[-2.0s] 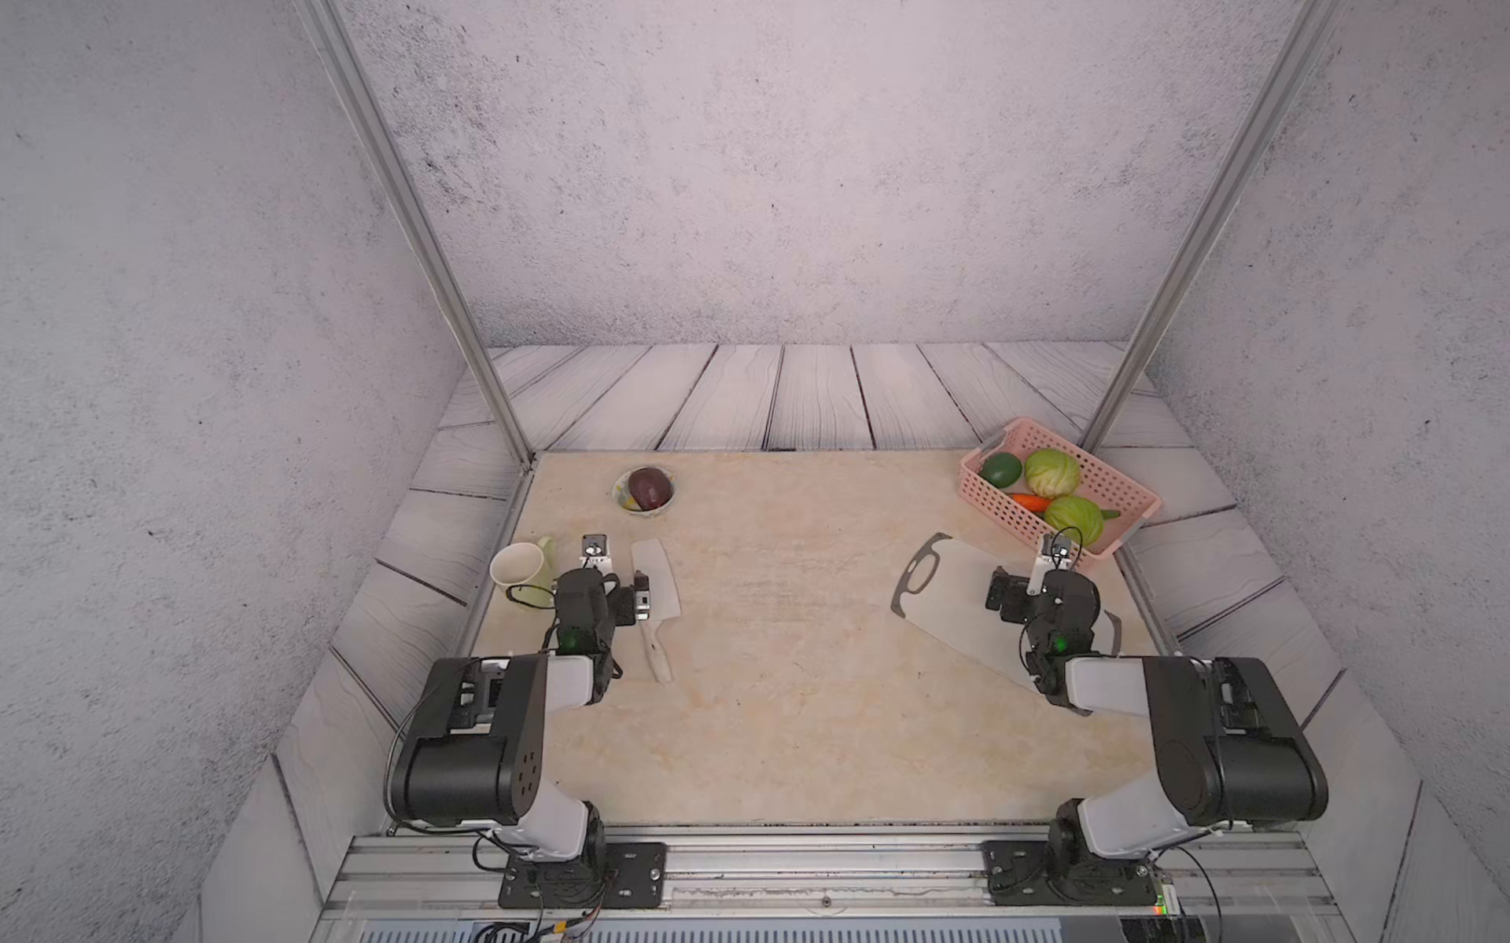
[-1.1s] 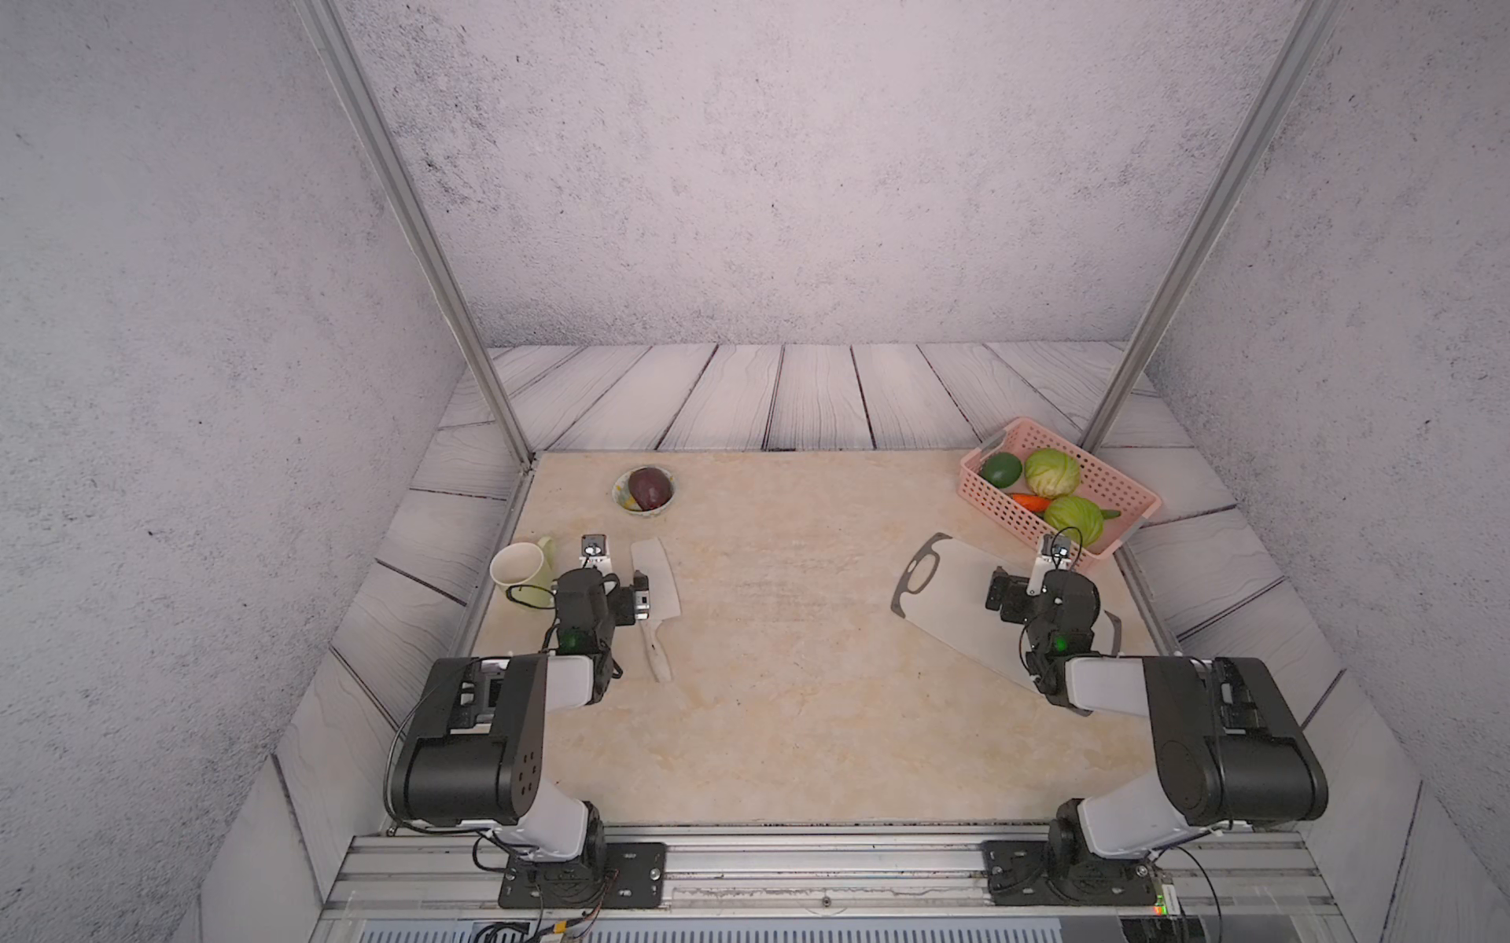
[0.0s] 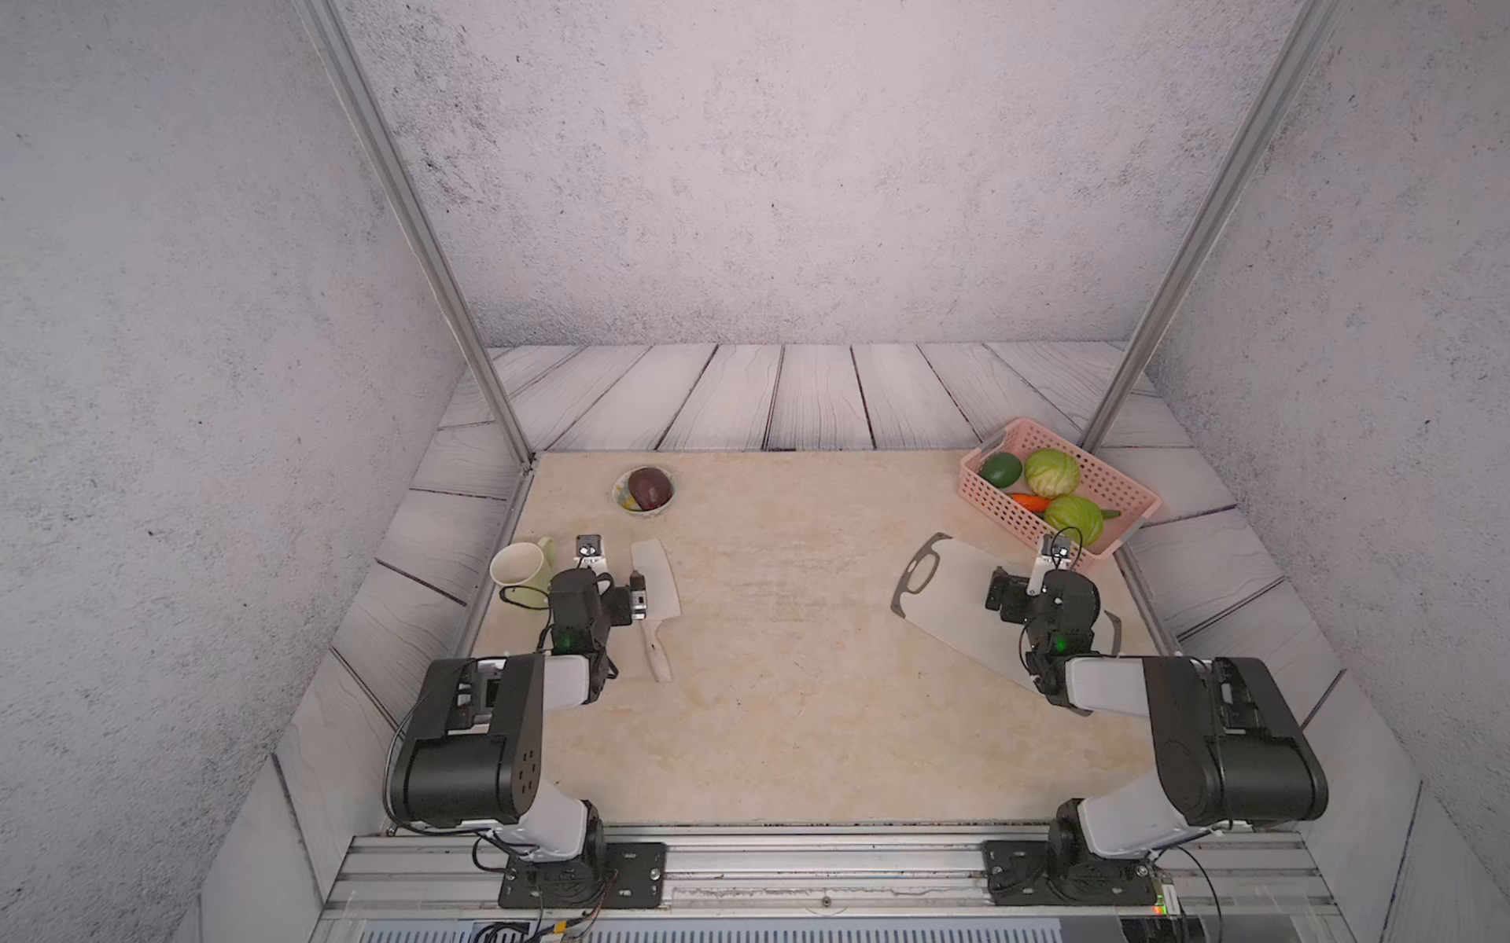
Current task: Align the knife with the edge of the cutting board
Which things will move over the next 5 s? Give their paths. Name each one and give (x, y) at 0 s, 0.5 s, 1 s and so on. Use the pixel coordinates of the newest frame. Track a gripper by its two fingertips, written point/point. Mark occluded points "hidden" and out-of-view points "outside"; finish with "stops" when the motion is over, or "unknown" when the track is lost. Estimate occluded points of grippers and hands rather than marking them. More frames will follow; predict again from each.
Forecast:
robot's left gripper: (577, 578)/(634, 574) (577, 577)/(634, 574) (527, 552)/(588, 531) (533, 524)/(594, 492) (580, 520)/(639, 495) (629, 520)/(687, 503) (644, 525)/(700, 510) stops
robot's right gripper: (1000, 570)/(1060, 579) (999, 570)/(1060, 579) (1013, 555)/(1076, 568) (1009, 525)/(1068, 549) (918, 562)/(971, 578) (896, 567)/(937, 579) (892, 567)/(927, 577) (886, 576)/(917, 584) (875, 581)/(902, 588) (856, 595)/(882, 599) (868, 561)/(900, 567)

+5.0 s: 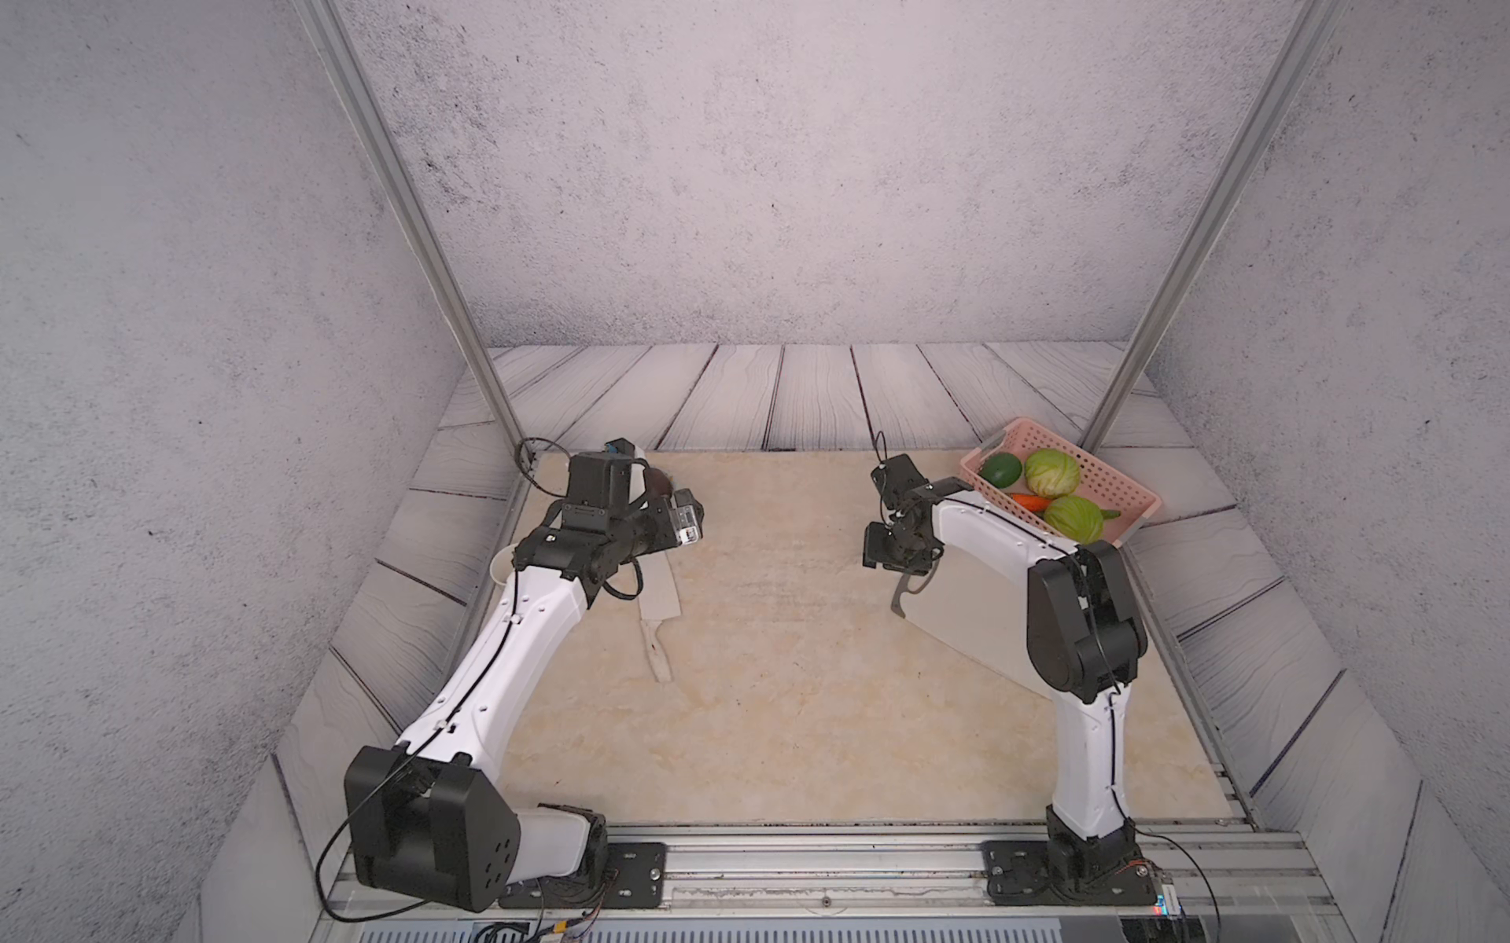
white cutting board with grey handle: (1007, 620) (1007, 620) (1007, 620) (984, 620) (938, 631) (895, 640) stops
robot's left gripper: (646, 526)/(701, 510) (667, 537)/(722, 525) (676, 540)/(733, 531) (670, 540)/(727, 531) (663, 538)/(721, 529) (653, 539)/(713, 530) (677, 549)/(737, 547) (722, 593)/(779, 595) (727, 607)/(785, 610) (731, 607)/(787, 611) (726, 604)/(782, 600)
robot's right gripper: (868, 561)/(900, 567) (889, 571)/(921, 577) (881, 573)/(912, 579) (851, 585)/(881, 590) (805, 615)/(836, 618) (754, 644)/(787, 646) (787, 637)/(837, 639) (914, 612)/(971, 633) (965, 636)/(1017, 672) stops

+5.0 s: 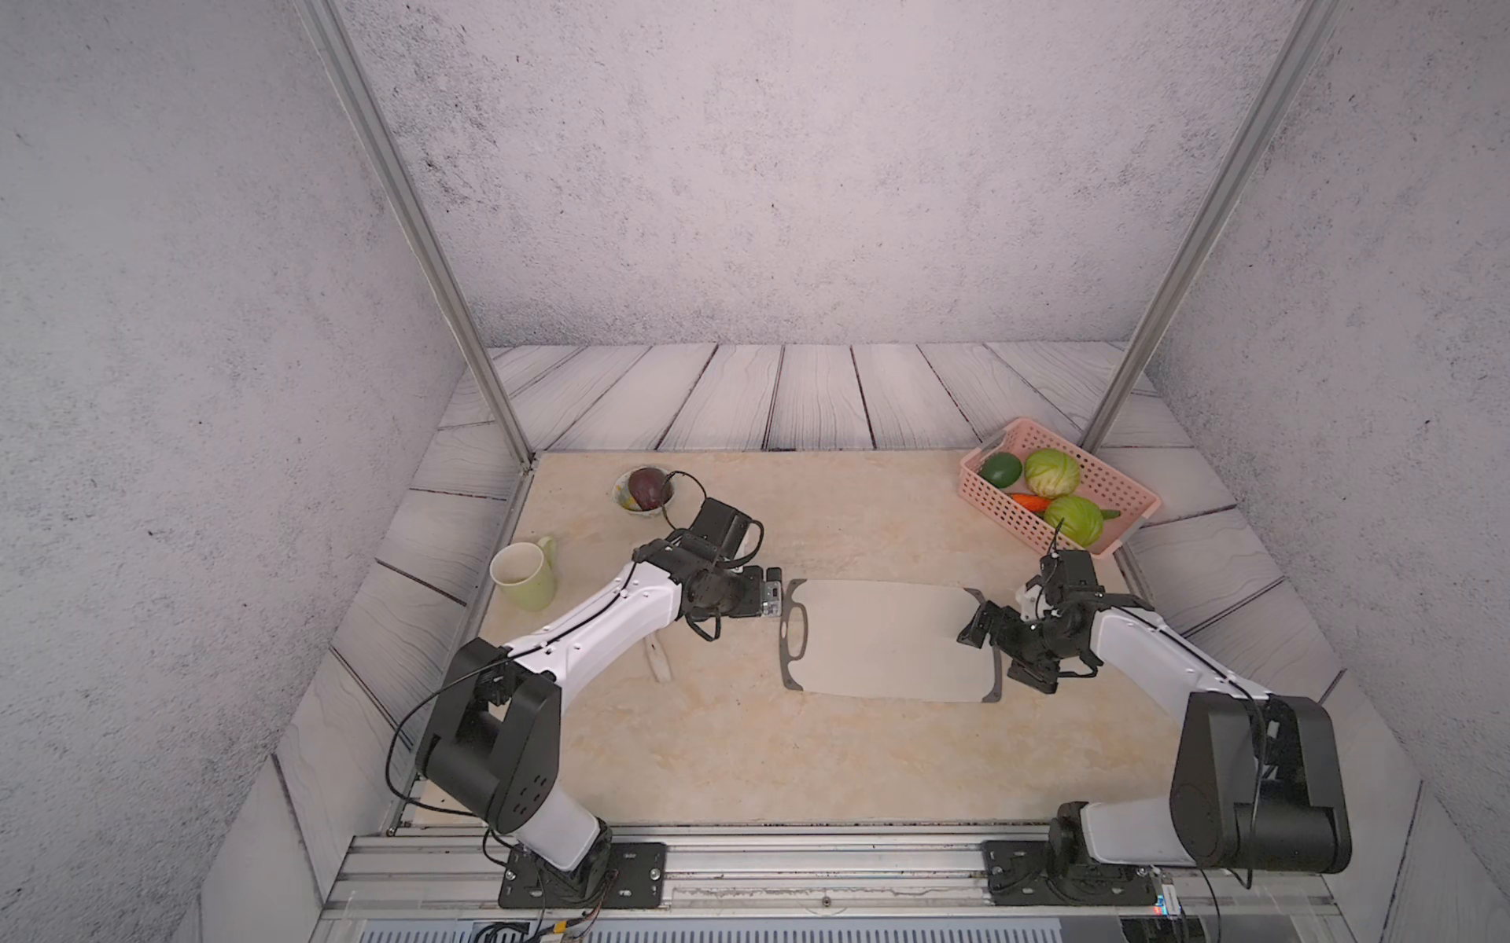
white cutting board with grey handle: (892, 639) (892, 639) (889, 637) (884, 634) (883, 632) (882, 632) (875, 632) (861, 631) (847, 629) (830, 625) (819, 622)
robot's left gripper: (726, 604)/(782, 600) (724, 614)/(780, 607) (719, 613)/(773, 601) (718, 625)/(772, 610) (720, 622)/(773, 609) (736, 622)/(783, 619) (743, 624)/(780, 623) (746, 626)/(766, 626) (736, 626)/(747, 625) (722, 625)/(733, 624) (712, 625)/(722, 623)
robot's right gripper: (960, 638)/(1008, 673) (960, 647)/(1007, 683) (955, 645)/(1000, 682) (947, 635)/(993, 671) (950, 631)/(999, 663) (946, 623)/(994, 654) (934, 625)/(984, 652) (918, 632)/(970, 654) (903, 634)/(954, 654) (887, 624)/(938, 645) (874, 624)/(924, 642)

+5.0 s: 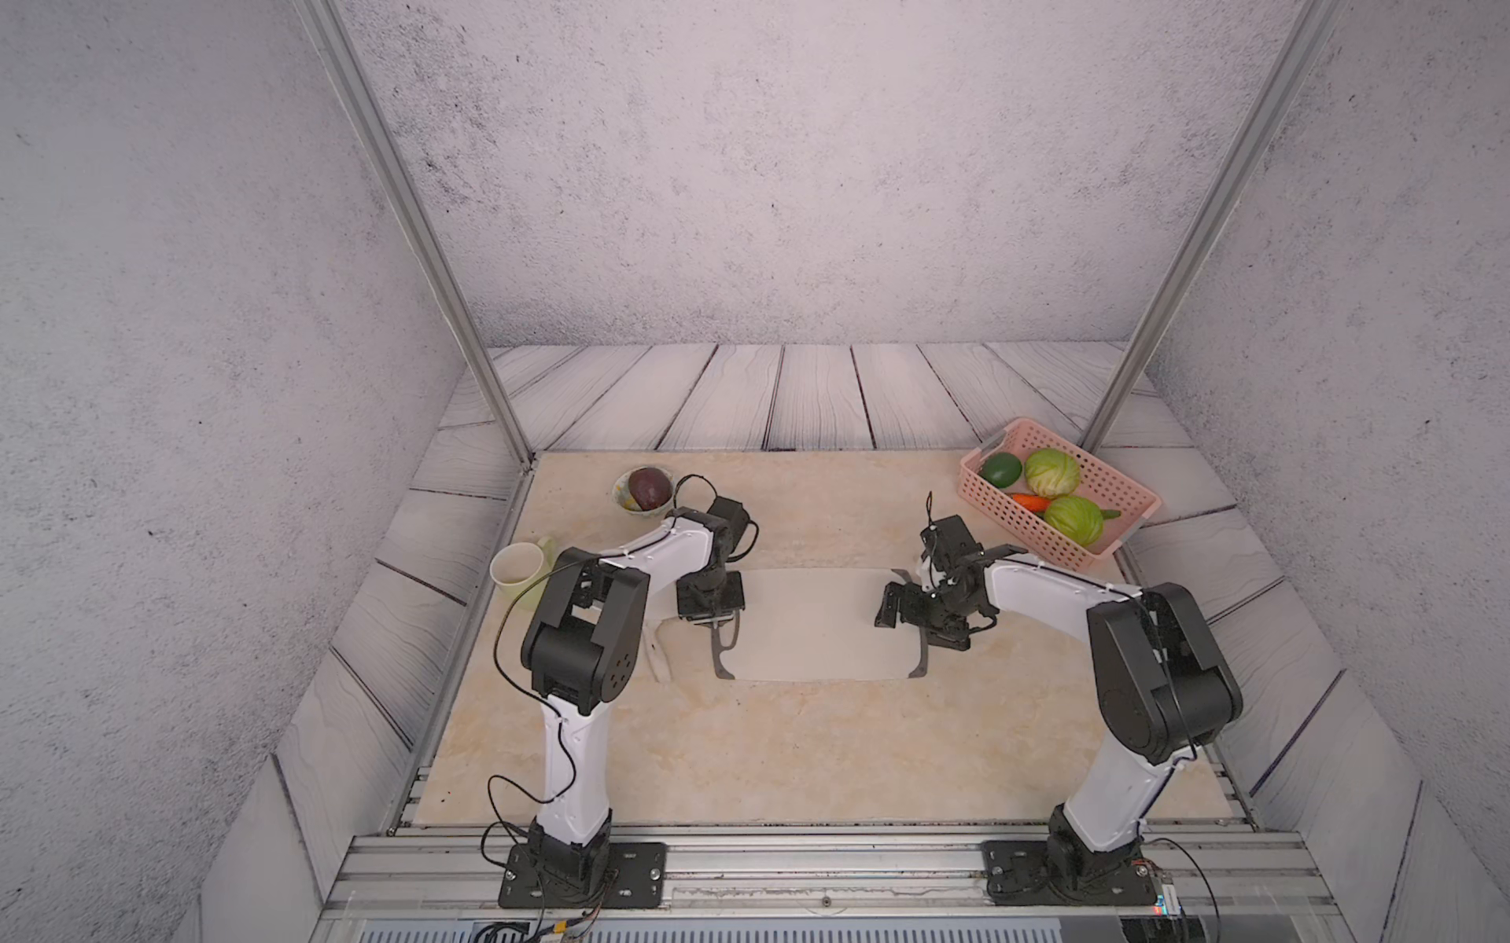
robot's left gripper: (712, 625)/(722, 623) (709, 625)/(719, 623) (709, 625)/(719, 623) (709, 625)/(720, 623) (707, 624)/(724, 621) (705, 624)/(727, 620) (696, 620)/(728, 614) (668, 592)/(725, 578) (608, 620)/(667, 602) (622, 640)/(666, 628) (632, 645)/(664, 636)
robot's right gripper: (874, 624)/(924, 642) (870, 624)/(921, 642) (871, 625)/(922, 643) (871, 625)/(922, 643) (871, 625)/(923, 643) (874, 626)/(926, 644) (885, 628)/(937, 648) (892, 636)/(943, 658) stops

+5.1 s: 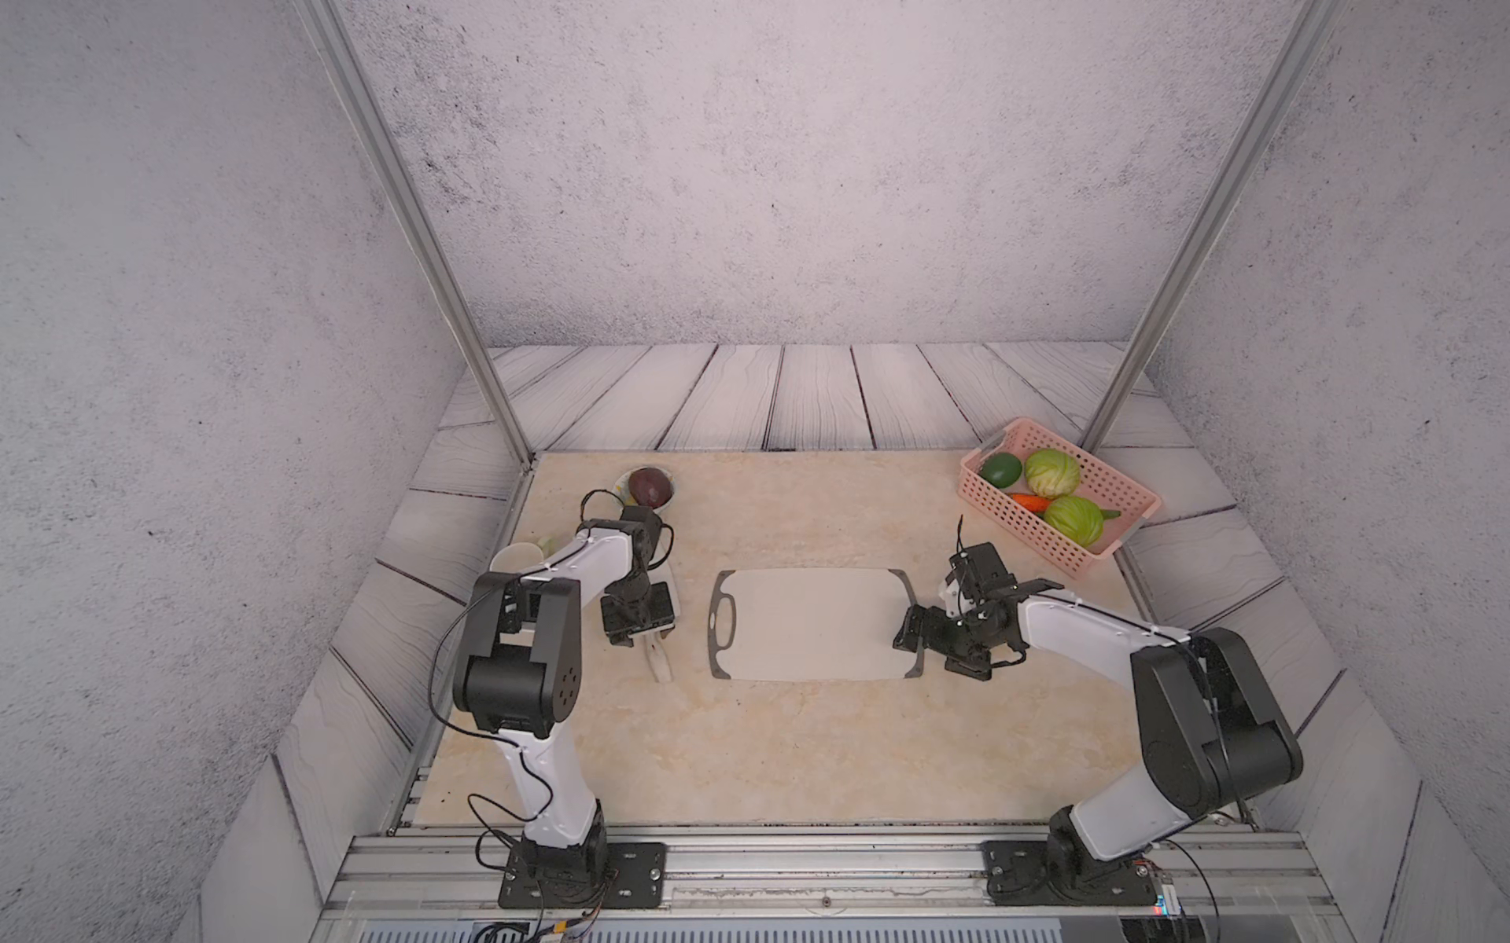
white knife: (656, 604) (656, 604) (653, 602) (652, 600) (653, 596) (654, 592) (677, 594) (724, 592) (781, 604) (815, 615) (829, 625)
robot's left gripper: (632, 644)/(663, 636) (637, 644)/(661, 637) (642, 642)/(655, 638) (642, 642)/(655, 638) (641, 635)/(654, 631) (643, 626)/(657, 622) (665, 625)/(679, 622) (713, 615)/(727, 613) (771, 631)/(785, 631) (802, 649)/(816, 650) (815, 655)/(829, 656)
robot's right gripper: (894, 645)/(944, 667) (894, 644)/(944, 667) (893, 642)/(943, 664) (895, 646)/(945, 669) (898, 640)/(948, 663) (903, 634)/(954, 657) (912, 628)/(962, 653) (923, 635)/(973, 661) (926, 647)/(977, 674) (926, 655)/(977, 682) (926, 665)/(976, 693)

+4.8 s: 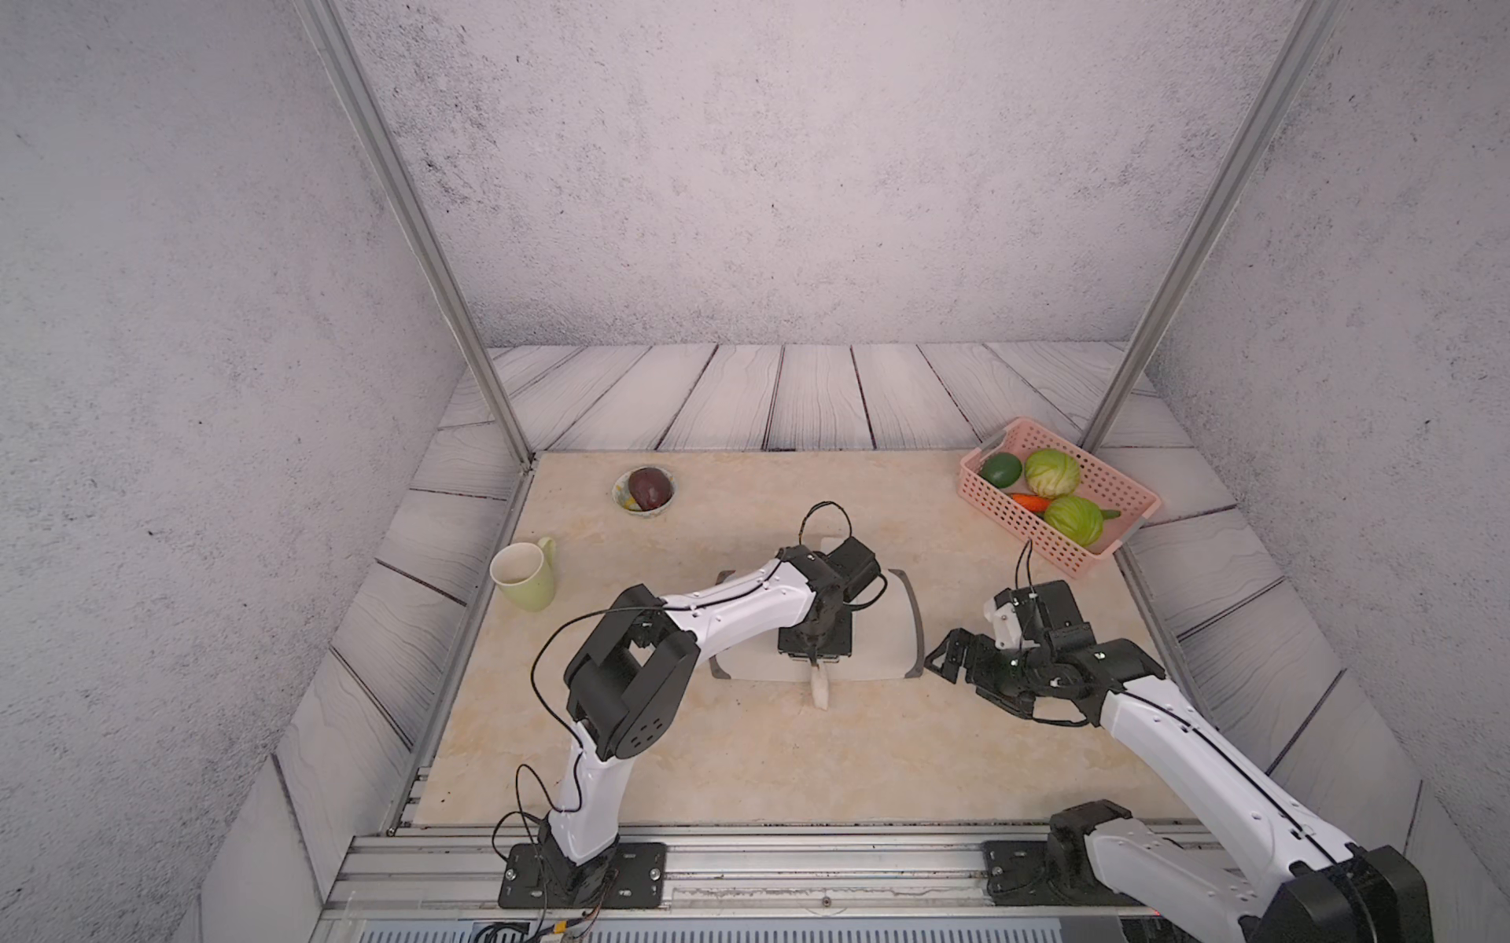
robot's left gripper: (812, 654)/(826, 655) (817, 661)/(831, 661) (823, 665)/(837, 665) (824, 666)/(839, 666) (820, 665)/(851, 666) (814, 629)/(876, 632) (735, 559)/(797, 556) (642, 576)/(703, 564) stops
robot's right gripper: (927, 662)/(977, 689) (926, 668)/(976, 696) (927, 670)/(977, 699) (927, 670)/(977, 699) (928, 673)/(977, 702) (930, 675)/(981, 704) (921, 669)/(975, 693) (898, 679)/(957, 693) (883, 694)/(937, 701) (836, 677)/(887, 678) (811, 664)/(854, 664)

